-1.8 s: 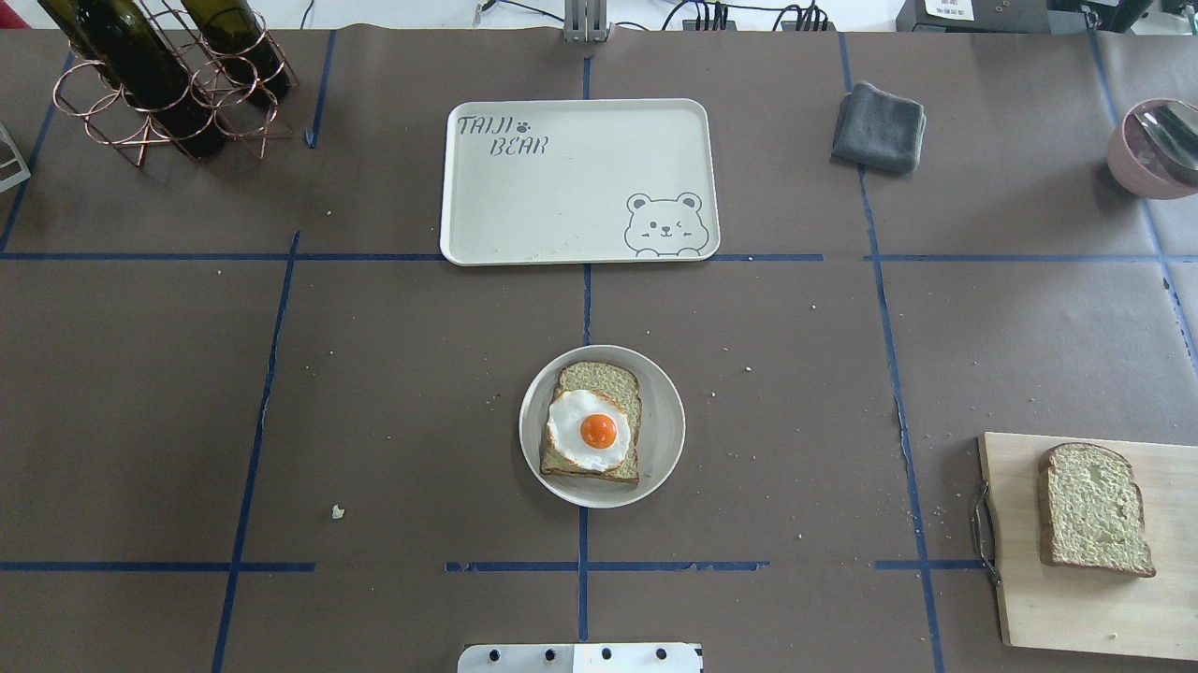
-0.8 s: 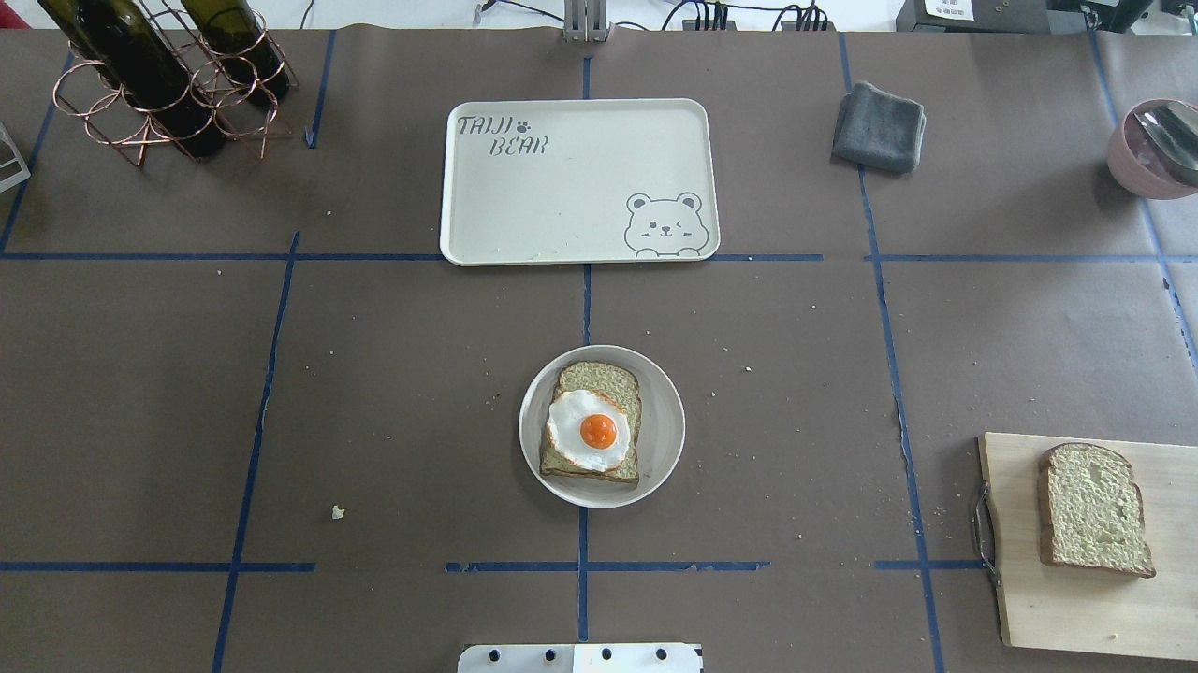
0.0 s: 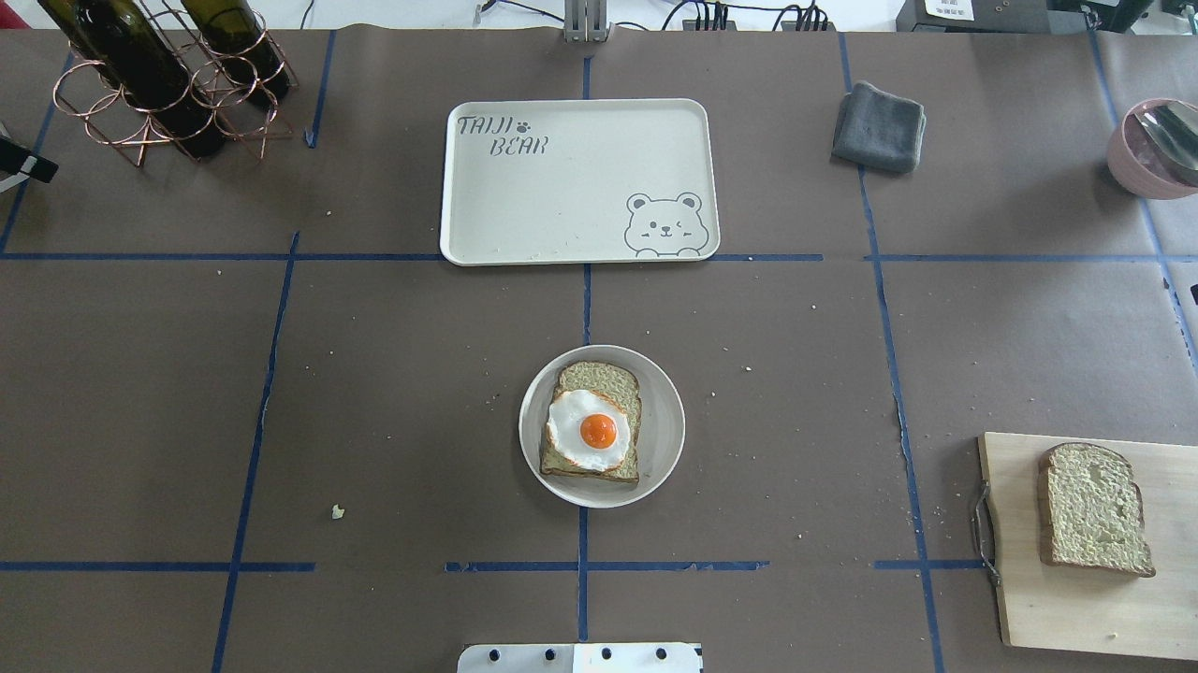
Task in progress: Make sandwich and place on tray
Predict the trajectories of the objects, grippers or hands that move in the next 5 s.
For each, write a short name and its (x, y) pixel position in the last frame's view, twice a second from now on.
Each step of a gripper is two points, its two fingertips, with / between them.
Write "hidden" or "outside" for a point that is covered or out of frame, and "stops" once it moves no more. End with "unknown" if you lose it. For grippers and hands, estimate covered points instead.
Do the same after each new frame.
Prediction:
plain bread slice: (1097, 509) (1097, 509) (1097, 509) (1097, 509) (1097, 509) (1097, 509) (1097, 509) (1098, 510) (1094, 509) (1029, 460) (963, 411)
robot's left gripper: outside/(52, 175) (119, 193)/(174, 209) (204, 234)/(261, 237) (244, 245)/(302, 245) stops
robot's right gripper: (1196, 299)/outside (1158, 353)/outside (1124, 414)/(1188, 427) (1104, 472)/(1167, 482) (1115, 508)/(1179, 515) (1116, 519)/(1176, 525) (1112, 524)/(1161, 528) (1122, 527)/(1150, 529) (1128, 526)/(1136, 527) (1109, 496)/(1116, 497) (1035, 433)/(1039, 434)

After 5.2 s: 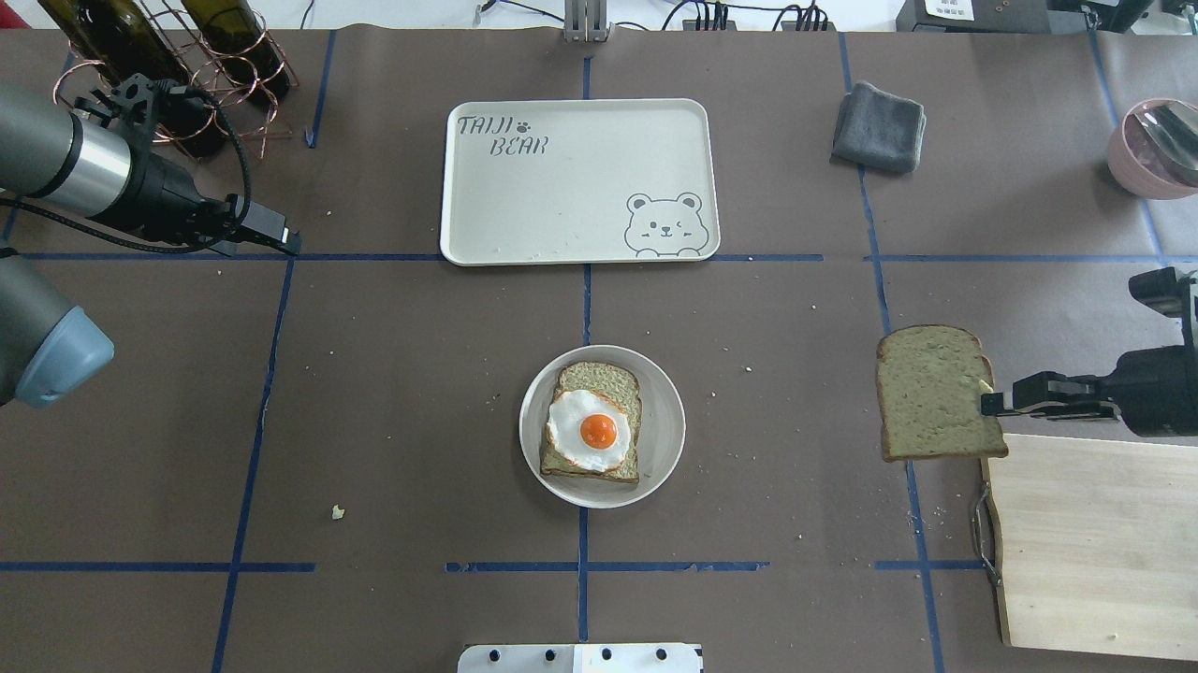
plain bread slice: (938, 393) (751, 377) (629, 406) (590, 413) (590, 405) stops
robot's left gripper: (241, 249)/(299, 248) (241, 249)/(299, 249) (240, 250)/(299, 250) (240, 250)/(298, 249) (240, 250)/(298, 250) (244, 249)/(302, 248) (321, 270)/(382, 265) (434, 350)/(498, 343) (491, 427)/(544, 423) (512, 438)/(541, 437) (523, 437)/(542, 436)
robot's right gripper: (976, 404)/(980, 405) (785, 387)/(788, 388) (653, 424)/(658, 426) (624, 426)/(629, 427) (626, 417)/(630, 418) (617, 405)/(649, 415) (653, 370)/(719, 389) (757, 327)/(832, 333) (884, 302)/(957, 297) (951, 293)/(1023, 285) (969, 291)/(1041, 282)

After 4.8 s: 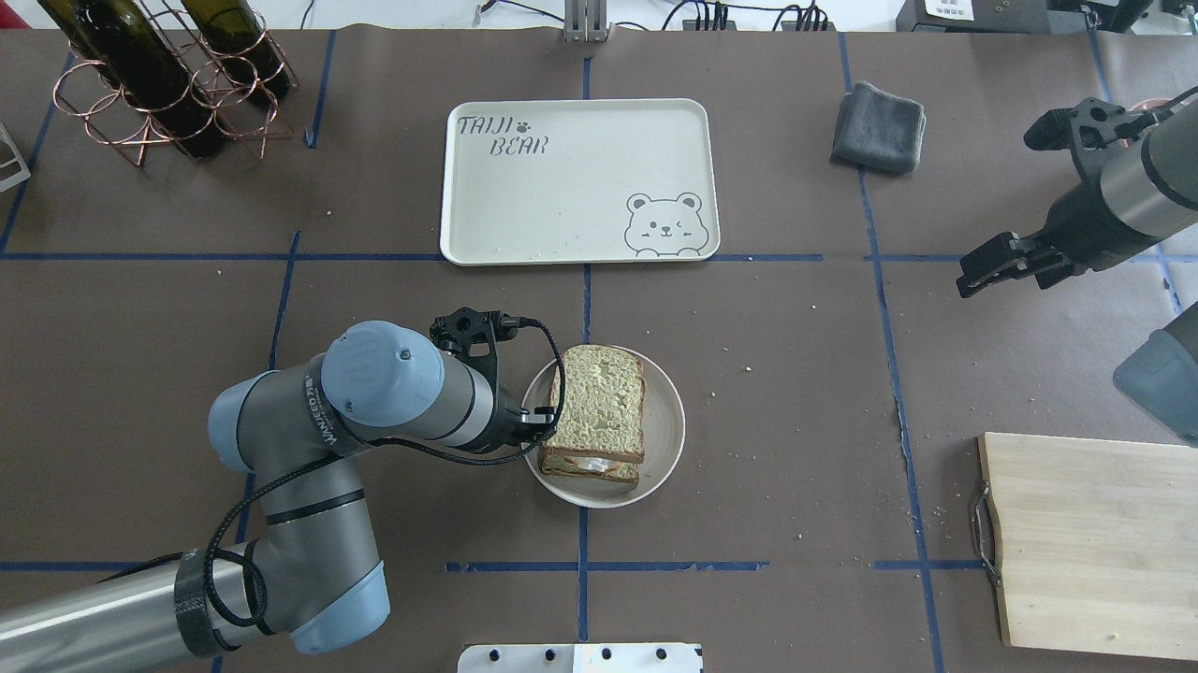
plain bread slice: (593, 404) (593, 404) (595, 376) (597, 346) (613, 268) (598, 186) (573, 139) stops
round white plate: (601, 426) (601, 426) (602, 400) (603, 370) (623, 293) (611, 205) (584, 154) stops
bread slice with fried egg: (592, 424) (592, 424) (592, 400) (593, 372) (616, 297) (604, 211) (579, 160) stops
robot's left gripper: (519, 438)/(542, 437) (523, 436)/(542, 435) (532, 426)/(535, 426) (527, 378)/(531, 377) (555, 331)/(558, 329) (558, 249)/(560, 246) (543, 206)/(545, 203) (546, 203)/(548, 198) (512, 221)/(543, 178) (407, 220)/(465, 185) (205, 155)/(283, 160)
robot's right gripper: (961, 291)/(1033, 282) (976, 293)/(1048, 284) (984, 294)/(1056, 285) (1086, 307)/(1158, 288) outside outside outside outside outside outside outside

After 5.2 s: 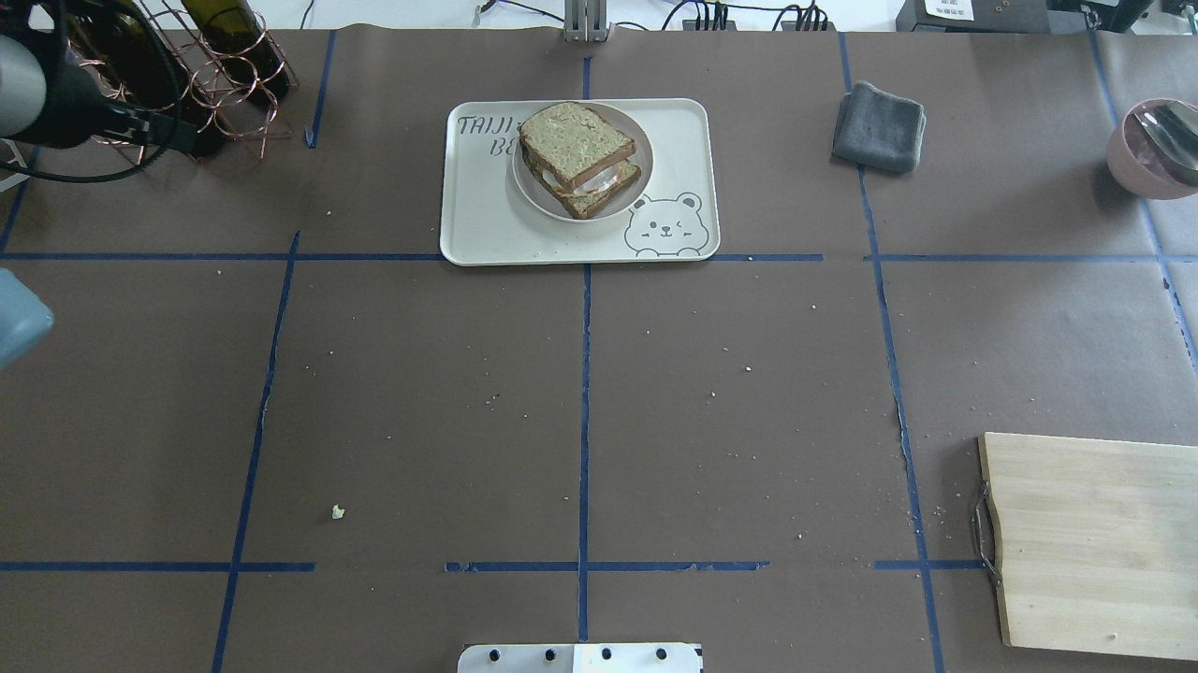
robot's left gripper: (121, 123)/(202, 143) outside/(3, 142) outside outside outside outside outside outside outside outside outside

